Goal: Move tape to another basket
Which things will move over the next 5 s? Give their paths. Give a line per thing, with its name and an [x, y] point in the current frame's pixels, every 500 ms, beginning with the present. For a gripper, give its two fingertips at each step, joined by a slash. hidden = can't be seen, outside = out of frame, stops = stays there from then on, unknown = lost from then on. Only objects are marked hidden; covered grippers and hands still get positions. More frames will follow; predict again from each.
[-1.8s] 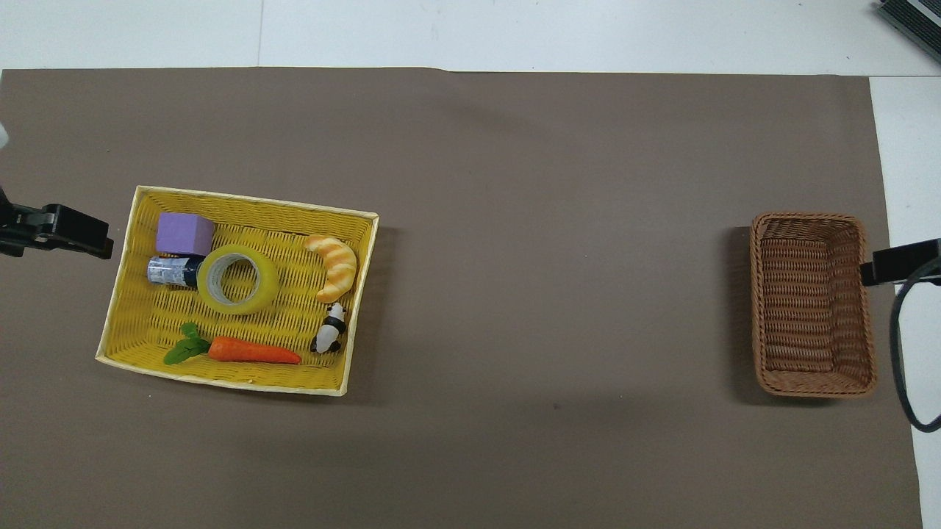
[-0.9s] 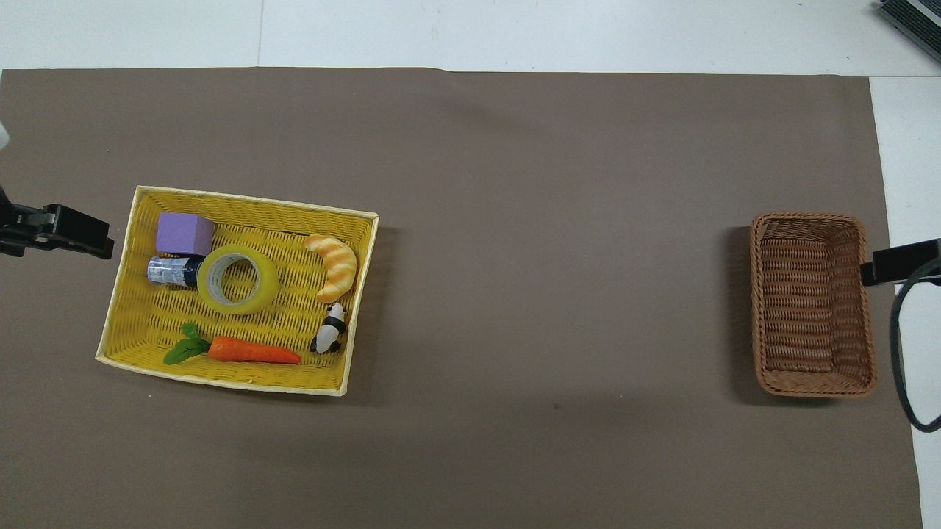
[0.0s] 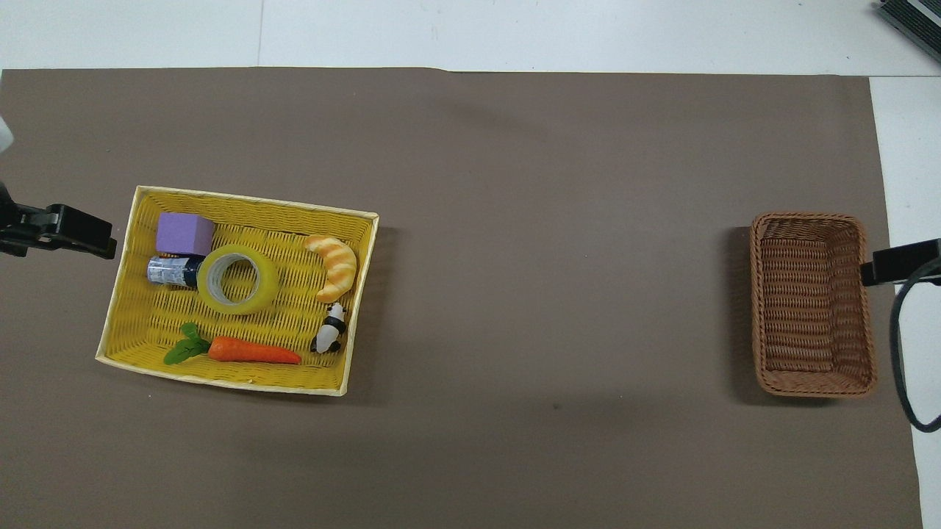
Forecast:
yellow tape roll: [238, 279] [238, 279] [238, 279] [238, 279] [238, 279] [241, 278] [242, 273] [230, 251] [252, 236] [329, 243] [423, 274]
robot's left gripper: [105, 248]/[22, 246] [114, 241]/[32, 255] [138, 238]/[65, 262] [180, 255]/[119, 277] [222, 273]/[180, 288] [229, 279]/[202, 288] [226, 284]/[215, 288] [209, 261]/[196, 265] [223, 242]/[210, 247] [309, 252]/[296, 256] [409, 284]/[396, 287]
robot's right gripper: outside/[870, 274] outside/[870, 274] outside/[870, 274] outside/[870, 274] outside/[870, 274] outside/[870, 274] outside/[870, 274] [935, 275]/[848, 277] [804, 274]/[734, 281] [644, 296]/[588, 288] [555, 297]/[504, 267]

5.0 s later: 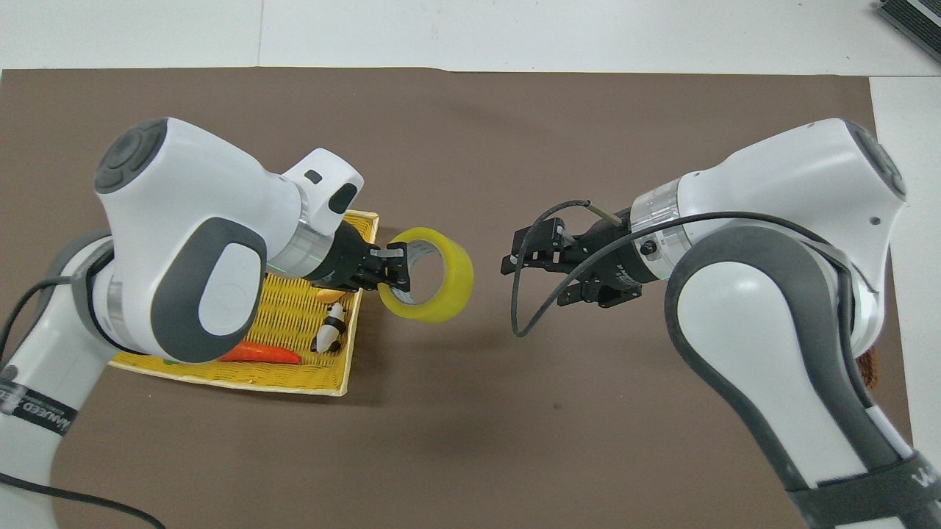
yellow tape roll: [425, 275] [482, 291] [493, 282] [500, 280] [506, 284] [553, 277] [684, 273] [787, 279] [809, 300] [807, 309] [814, 310]
robot's left gripper: [410, 285]/[397, 287] [462, 297]/[449, 299] [472, 289]/[459, 291] [479, 286]/[467, 289] [486, 272]/[455, 283] [430, 235]/[376, 261] [294, 219]/[237, 239] [148, 234]/[79, 235] [101, 251]/[21, 243] stops
robot's right gripper: [555, 297]/[504, 267] [542, 304]/[495, 269] [549, 305]/[503, 269] [535, 306]/[502, 281] [532, 306]/[505, 286] [571, 300]/[544, 280] [704, 287]/[677, 278] [817, 288]/[792, 287] [839, 307]/[817, 308] [832, 316]/[810, 317] [846, 317]/[815, 319]

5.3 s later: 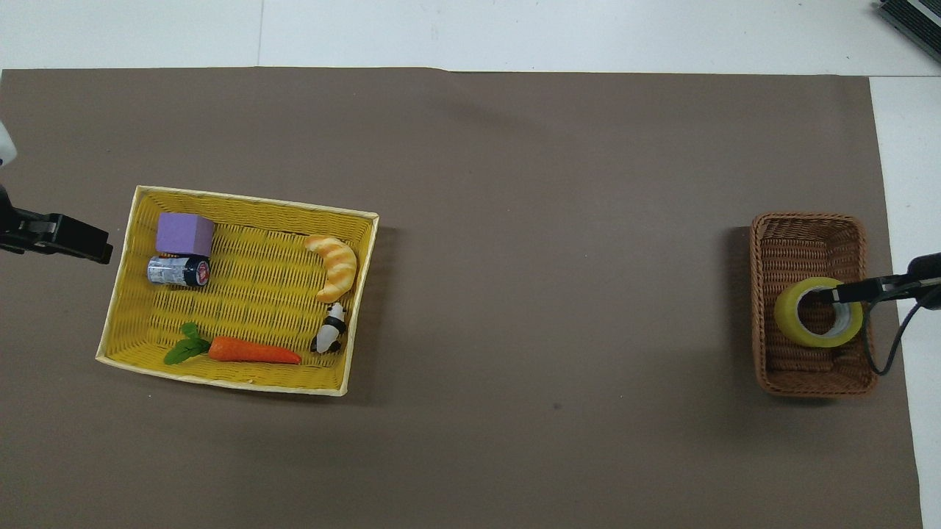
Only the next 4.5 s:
robot's right gripper: [863, 293]/[824, 297] [848, 247]/[800, 251] [791, 260]/[731, 256] [784, 267]/[720, 257] [913, 271]/[832, 254] outside/[917, 267] outside/[919, 275] outside/[900, 292] stops

